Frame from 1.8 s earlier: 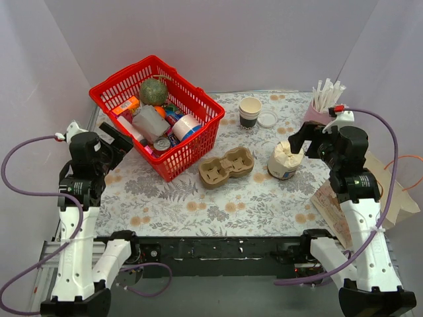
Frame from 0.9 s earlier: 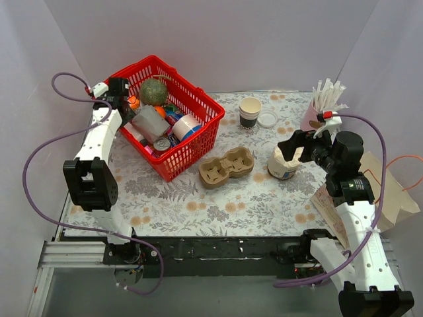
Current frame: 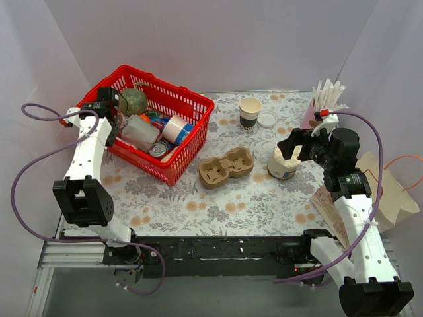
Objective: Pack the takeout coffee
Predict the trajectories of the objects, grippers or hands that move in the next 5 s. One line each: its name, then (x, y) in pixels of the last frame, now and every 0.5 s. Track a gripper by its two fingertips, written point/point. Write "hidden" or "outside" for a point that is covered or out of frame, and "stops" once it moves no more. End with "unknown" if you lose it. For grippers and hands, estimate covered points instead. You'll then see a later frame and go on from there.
red shopping basket with groceries: (145, 124) (145, 124) (145, 123) (147, 114) (151, 101) (155, 95) stops
robot's left gripper: (105, 145)/(107, 137) (94, 151)/(101, 124) (131, 187)/(141, 166) (144, 171)/(154, 152) (144, 147)/(155, 130) (153, 144)/(166, 128) (168, 144)/(181, 128) (190, 163)/(204, 148) (196, 172)/(211, 157) (200, 171)/(214, 157) (204, 171)/(214, 161)
robot's right gripper: (279, 142)/(300, 140) (278, 143)/(299, 140) (276, 145)/(296, 141) (276, 145)/(297, 142) (277, 145)/(297, 143) (277, 146)/(297, 144) (272, 148)/(292, 144) (247, 164)/(263, 156) (249, 163)/(267, 155) stops

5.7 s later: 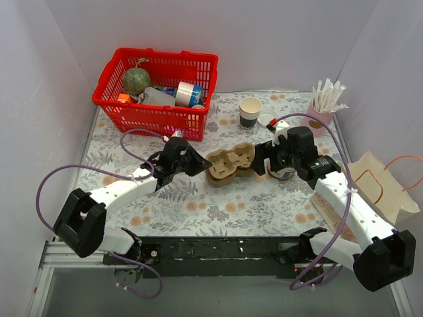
brown cardboard cup carrier: (231, 160) (208, 160) (188, 174) (182, 190) (179, 196) stops
brown cardboard cup carrier: (232, 167) (232, 167) (232, 167) (232, 167) (229, 160) (224, 150) (222, 146) stops
robot's left gripper: (210, 164)/(211, 164) (195, 159)/(196, 159) (161, 199)/(162, 199) (148, 216)/(164, 198) (139, 207)/(153, 188) (136, 207)/(151, 188) (144, 198)/(158, 179) (160, 187)/(175, 170) (162, 186)/(178, 169) (163, 185)/(179, 169) (173, 182)/(189, 168)
robot's right gripper: (251, 165)/(269, 157) (251, 163)/(269, 155) (237, 167)/(251, 158) (227, 168)/(242, 161) (220, 156)/(235, 150) (209, 139)/(225, 134) (228, 124)/(247, 121) (255, 100)/(268, 101) (258, 103)/(260, 103) (258, 103)/(258, 103) (264, 96)/(264, 96)

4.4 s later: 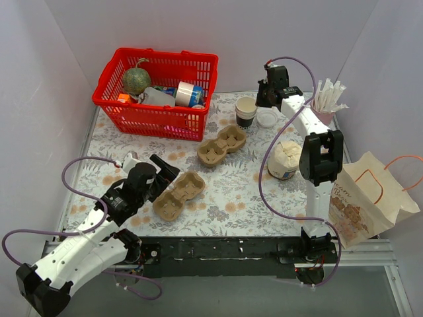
black paper coffee cup: (246, 110) (251, 100) (254, 145) (251, 154) (248, 162) (245, 170) (246, 171) (245, 168) (252, 152) (267, 154) (270, 157)
black paper coffee cup: (245, 114) (251, 106) (254, 149) (251, 158) (247, 166) (244, 175) (244, 176) (242, 177) (241, 176) (242, 175) (234, 170)
robot's left gripper: (163, 186)/(178, 169) (170, 184)/(185, 168) (196, 177)/(211, 166) (216, 182)/(230, 172) (221, 187)/(235, 177) (219, 183)/(233, 173) (220, 184)/(234, 173) (217, 187)/(232, 176) (220, 181)/(236, 171) (229, 174)/(243, 170) (228, 172)/(229, 172)
robot's right gripper: (258, 103)/(258, 103) (263, 94)/(263, 94) (267, 138)/(267, 138) (257, 161)/(257, 161) (256, 160)/(256, 160) (256, 161)/(256, 161) (254, 162)/(254, 162) (253, 161)/(253, 161) (266, 142)/(266, 142) (287, 147)/(287, 147) (286, 150)/(286, 150)

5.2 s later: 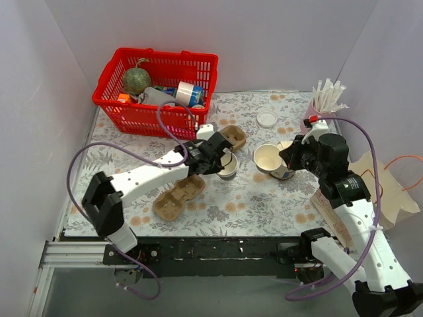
black paper coffee cup: (268, 158) (242, 181) stops
black paper coffee cup: (227, 165) (160, 147) (157, 151) (155, 156) stops
white plastic cup lid: (267, 119) (267, 119) (267, 119) (267, 119) (267, 119) (267, 119) (267, 119) (267, 119) (267, 122) (267, 131) (255, 145)
robot's left gripper: (213, 167)/(215, 166) (148, 153)/(149, 152) (143, 160)/(145, 160) (140, 163)/(146, 159) (132, 157)/(153, 143) (135, 148)/(155, 134) (137, 150)/(157, 136) (137, 150)/(157, 136) (137, 150)/(157, 136) (142, 151)/(161, 138) (158, 158)/(174, 146)
robot's right gripper: (280, 152)/(280, 152) (251, 170)/(251, 170) (250, 172)/(252, 171) (254, 145)/(265, 142) (257, 112)/(269, 111) (255, 118)/(263, 116) (257, 120)/(261, 119) (258, 120)/(261, 119) (260, 121)/(260, 121) (258, 126)/(258, 126) (247, 141)/(247, 141)

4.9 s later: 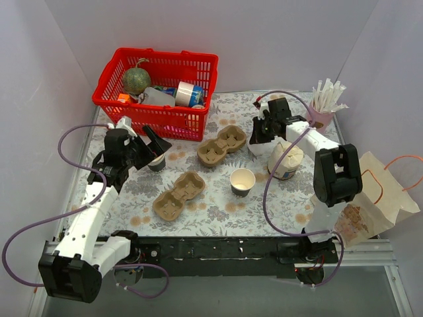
white plastic cup lid: (258, 146) (234, 139) (211, 173) (213, 189) (216, 193) (220, 199) (218, 203) (217, 206) stops
robot's left gripper: (154, 156)/(171, 144) (183, 162)/(197, 153) (190, 182)/(203, 171) (190, 199)/(200, 186) (195, 209)/(207, 196) (196, 207)/(208, 195) (199, 200)/(210, 188) (208, 197)/(217, 191) (207, 202)/(215, 198) (212, 201)/(219, 198) (209, 202)/(216, 200)
robot's right gripper: (250, 142)/(250, 142) (230, 139)/(230, 139) (209, 178)/(209, 178) (210, 197)/(210, 197) (212, 196)/(212, 196) (215, 203)/(215, 203) (222, 218)/(222, 218) stops

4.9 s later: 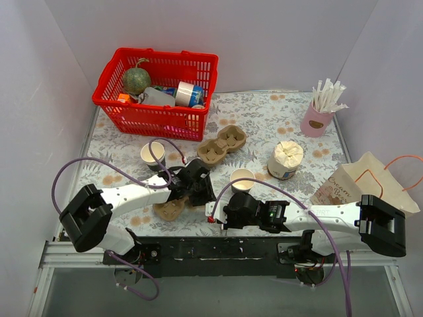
white plastic cup lid: (217, 208) (217, 208) (217, 208) (217, 204) (217, 202) (221, 204) (224, 204) (223, 206) (224, 209) (225, 211) (225, 217)
robot's left gripper: (208, 203)/(216, 201) (211, 204)/(216, 202) (212, 203)/(213, 203) (208, 201)/(208, 201) (205, 197)/(206, 197) (210, 196)/(211, 196) (212, 197)/(213, 197) (212, 198)/(212, 199) (213, 201)/(214, 201) (214, 202)/(215, 202) (214, 207)/(215, 208)
robot's right gripper: (222, 218)/(222, 218) (223, 219)/(223, 219) (223, 219)/(223, 219) (220, 222)/(223, 205) (224, 197)/(241, 185) (234, 195)/(247, 189) (236, 199)/(248, 195) (237, 197)/(245, 193) (236, 204)/(243, 200) (239, 208)/(246, 205) (242, 210)/(249, 207)

